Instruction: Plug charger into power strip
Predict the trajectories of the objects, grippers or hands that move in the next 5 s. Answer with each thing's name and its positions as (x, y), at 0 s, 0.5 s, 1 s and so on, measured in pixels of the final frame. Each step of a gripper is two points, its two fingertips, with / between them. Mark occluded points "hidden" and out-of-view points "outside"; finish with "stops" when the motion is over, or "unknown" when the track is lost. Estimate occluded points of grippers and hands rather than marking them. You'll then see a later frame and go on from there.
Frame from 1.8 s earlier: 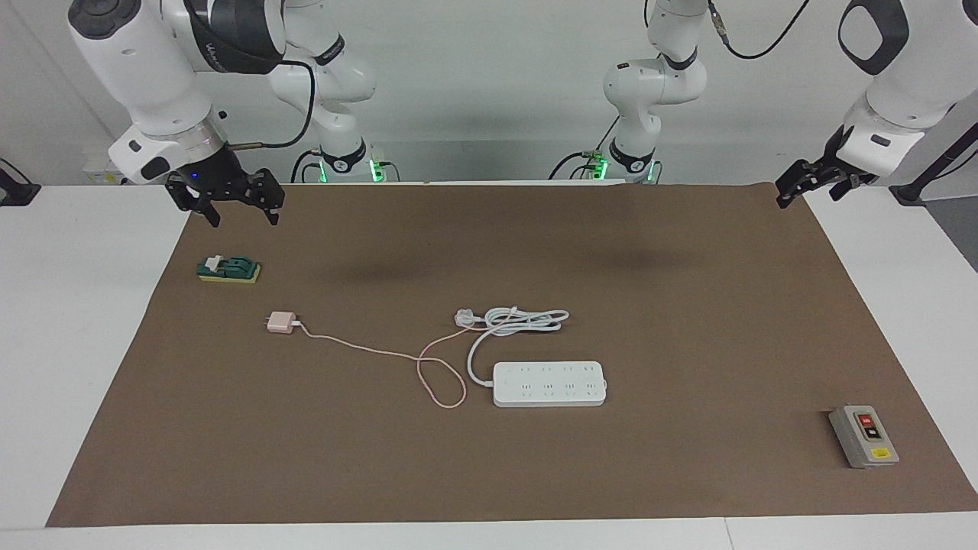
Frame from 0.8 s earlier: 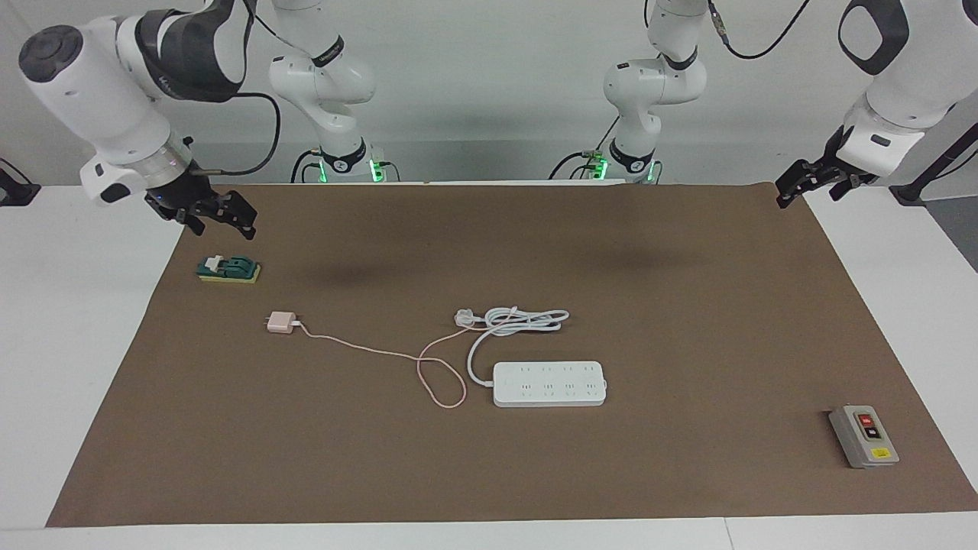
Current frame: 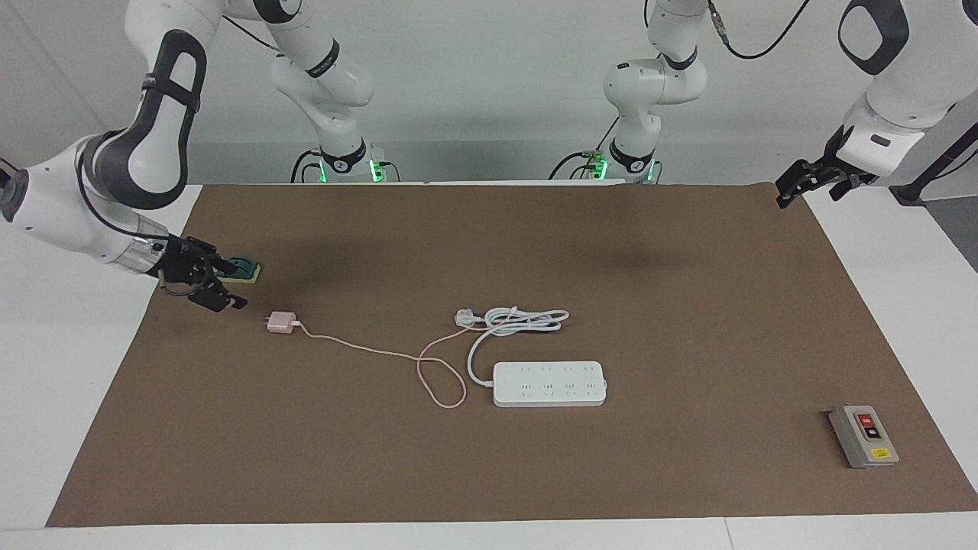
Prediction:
pink charger: (281, 322) (281, 322) (281, 322) (281, 322) (281, 322) (282, 321) (289, 320) (309, 321) (364, 303) (426, 284) (498, 268)
robot's left gripper: (784, 203)/(833, 195) (784, 203)/(833, 195) (784, 203)/(833, 195) (784, 203)/(833, 195) (784, 203)/(833, 195) (784, 203)/(833, 195) (784, 203)/(833, 195) (784, 203)/(833, 195) (771, 204)/(820, 198) (736, 201)/(770, 206) (712, 199)/(727, 224)
robot's right gripper: (235, 273)/(244, 304) (262, 289)/(265, 325) (271, 300)/(270, 336) (277, 305)/(276, 341) (280, 307)/(280, 340) (283, 312)/(283, 337) (283, 316)/(283, 334) (309, 317)/(312, 335) (355, 304)/(359, 323) (422, 278)/(426, 299) (498, 262)/(504, 283)

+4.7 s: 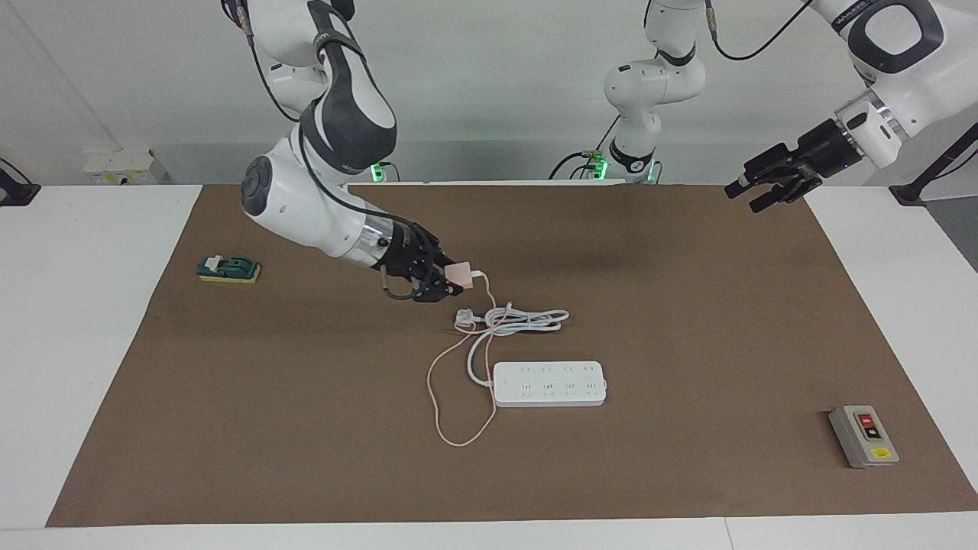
pink charger: (458, 275) (533, 262) (564, 267) (575, 269) (576, 269) (576, 269) (577, 269) (577, 271) (589, 290) (610, 327) (619, 356)
robot's left gripper: (730, 194)/(753, 207) (692, 216)/(701, 245) (639, 242)/(634, 270) (611, 244)/(605, 272) (590, 252)/(588, 281) (580, 256)/(578, 279) (574, 267)/(573, 277) (572, 266)/(573, 276) (589, 291)/(595, 301) (604, 323)/(615, 335) (616, 354)/(626, 367)
robot's right gripper: (454, 269)/(459, 291) (527, 257)/(532, 277) (560, 262)/(565, 282) (568, 262)/(572, 282) (568, 263)/(572, 282) (568, 263)/(572, 282) (568, 262)/(573, 282) (564, 258)/(570, 288) (540, 262)/(542, 302) (468, 261)/(468, 302) (394, 262)/(406, 295)

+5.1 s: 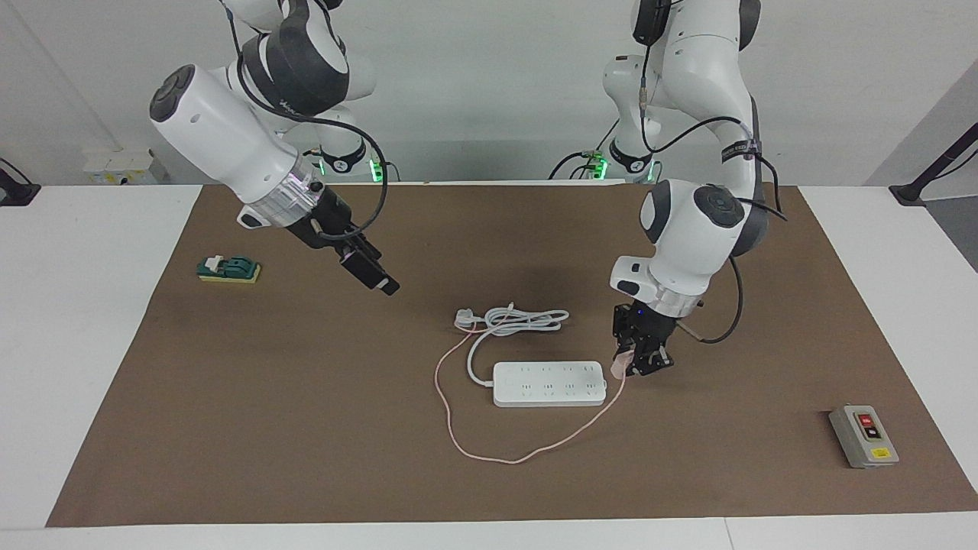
pink charger: (622, 364) (602, 364) (597, 362) (593, 361) stops
robot's left gripper: (619, 361)/(629, 374) (601, 361)/(608, 373) (598, 359)/(605, 371) (591, 358)/(598, 370) (589, 358)/(595, 371) (594, 361)/(600, 373) (592, 360)/(598, 372) stops
robot's right gripper: (377, 260)/(394, 289) (317, 254)/(357, 266) (262, 247)/(317, 246) (218, 240)/(276, 239) (211, 206)/(268, 206) (201, 209)/(258, 210) stops

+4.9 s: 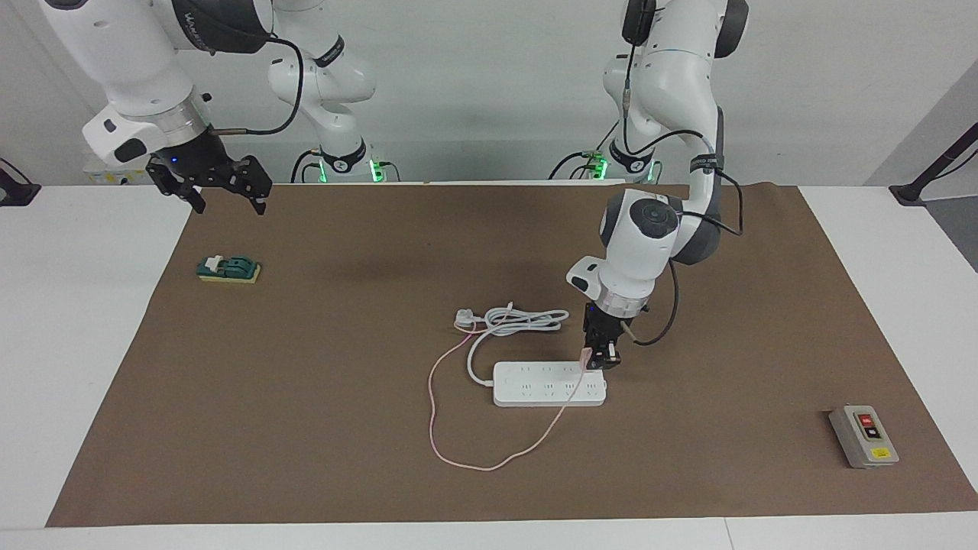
robot's left gripper: (588, 356)/(592, 368) (587, 358)/(591, 370) (587, 359)/(592, 372) (588, 360)/(589, 373) (582, 362)/(584, 377) (579, 355)/(585, 391) (600, 324)/(616, 366) (653, 262)/(689, 299) (723, 221)/(774, 235) (742, 218)/(790, 217) (749, 213)/(797, 210)

